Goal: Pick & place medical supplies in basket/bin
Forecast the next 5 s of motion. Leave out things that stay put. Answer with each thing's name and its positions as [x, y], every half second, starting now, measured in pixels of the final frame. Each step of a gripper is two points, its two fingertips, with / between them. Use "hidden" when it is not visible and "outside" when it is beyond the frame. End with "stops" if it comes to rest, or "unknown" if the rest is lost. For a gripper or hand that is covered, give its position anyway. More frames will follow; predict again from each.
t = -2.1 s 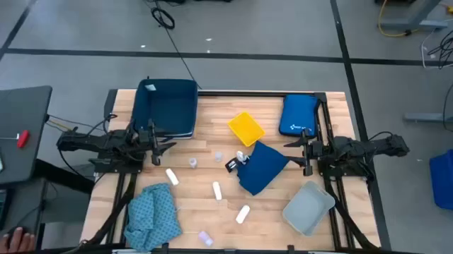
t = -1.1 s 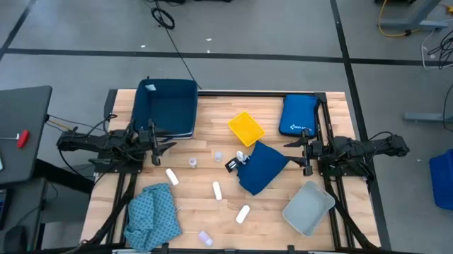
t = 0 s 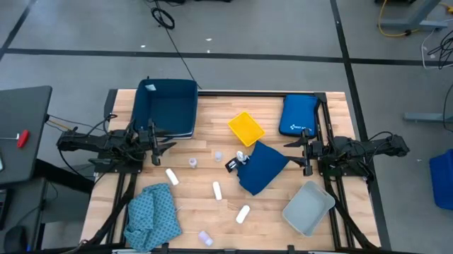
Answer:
robot's left gripper: [175, 132]/[177, 142] [175, 132]/[177, 142] [175, 132]/[177, 142] [175, 132]/[176, 142] [174, 131]/[174, 140] [173, 129]/[173, 138] [178, 138]/[178, 147] [179, 137]/[179, 147] [179, 139]/[179, 149] stops
robot's right gripper: [284, 157]/[283, 146] [284, 157]/[283, 146] [284, 157]/[283, 146] [284, 157]/[284, 146] [284, 157]/[284, 145] [286, 149]/[286, 139] [280, 152]/[280, 143] [261, 159]/[262, 149] [255, 178]/[253, 167] [252, 196]/[249, 186] [247, 212]/[243, 202]

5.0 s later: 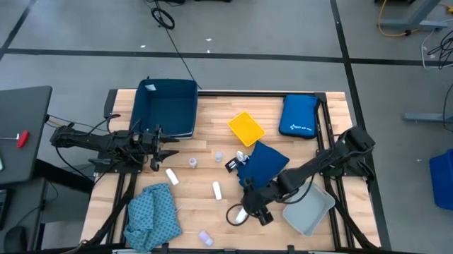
robot's right gripper: [247, 212]/[243, 202] [247, 219]/[242, 209] [247, 217]/[242, 208] [245, 216]/[244, 215] [246, 218]/[245, 216] [266, 206]/[265, 204] [293, 210]/[293, 208] [314, 214]/[314, 212] [311, 216]/[312, 205] [303, 216]/[304, 208] [276, 212]/[278, 203]

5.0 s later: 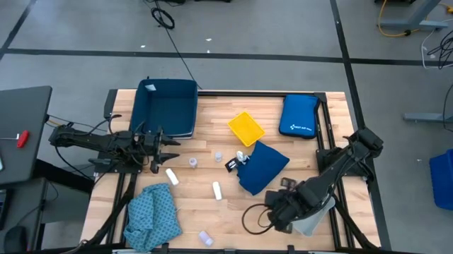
white gauze roll: [172, 176] [172, 176] [172, 176] [172, 176] [173, 177] [182, 180] [200, 186] [204, 179] [206, 171] [208, 170] [211, 168]
robot's left gripper: [181, 145]/[180, 155] [185, 153]/[184, 163] [182, 163]/[179, 174] [175, 172]/[171, 182] [174, 174]/[171, 181] [182, 181]/[182, 182] [203, 184]/[203, 186] [206, 174]/[206, 176] [209, 168]/[209, 170] [211, 169]/[211, 171] [214, 167]/[214, 169]
robot's right gripper: [276, 212]/[278, 203] [238, 207]/[237, 198] [237, 201]/[236, 192] [238, 201]/[236, 192] [237, 201]/[236, 193] [237, 201]/[236, 193] [231, 202]/[230, 193] [224, 189]/[224, 180] [220, 179]/[220, 166] [219, 175]/[219, 161] [218, 175]/[218, 161]

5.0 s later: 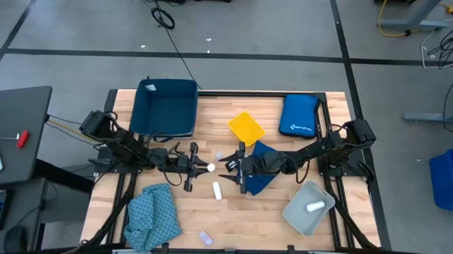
robot's left gripper: [214, 167]/[214, 169] [217, 168]/[216, 169] [217, 167]/[217, 169] [217, 168]/[217, 170] [217, 169]/[217, 170] [218, 173]/[215, 182] [215, 177]/[211, 190] stops
robot's right gripper: [218, 175]/[218, 161] [218, 175]/[218, 160] [215, 175]/[215, 161] [211, 173]/[211, 162] [212, 171]/[211, 169] [212, 172]/[212, 170] [214, 174]/[214, 172] [235, 186]/[235, 184] [270, 197]/[270, 195] [297, 208]/[298, 206] [299, 213]/[300, 210]

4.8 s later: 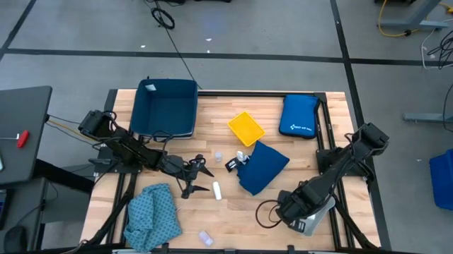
robot's left gripper: [214, 177]/[210, 190] [214, 177]/[210, 190] [214, 179]/[209, 192] [214, 179]/[209, 192] [214, 179]/[209, 192] [213, 182]/[207, 195] [215, 181]/[209, 193] [220, 184]/[212, 193] [220, 183]/[215, 189] [212, 180]/[211, 181] [222, 195]/[221, 197]
robot's right gripper: [299, 213]/[299, 211] [299, 218]/[302, 209] [300, 219]/[304, 211] [296, 219]/[299, 211] [259, 199]/[259, 196] [234, 193]/[234, 193] [235, 190]/[235, 190] [236, 194]/[236, 192] stops

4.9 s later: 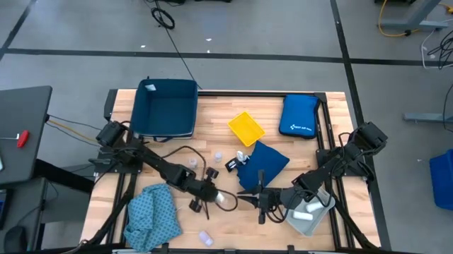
white gauze roll: [216, 196] [215, 187] [214, 175] [215, 166] [221, 167] [225, 167] [226, 172] [231, 178] [243, 184] hidden hidden
robot's left gripper: [217, 192]/[216, 193] [217, 184]/[217, 186] [216, 167]/[216, 169] [216, 163]/[216, 165] [224, 167]/[223, 169] [225, 168]/[225, 170] [224, 171]/[223, 179] [216, 172]/[214, 183] stops
robot's right gripper: [237, 196]/[237, 193] [236, 196]/[236, 193] [226, 180]/[227, 166] [221, 171]/[221, 158] [218, 171]/[218, 158] [218, 167]/[218, 164] [219, 171]/[219, 169] [224, 181]/[223, 178] [250, 191]/[250, 189] [280, 206]/[281, 204] [300, 212]/[300, 210]

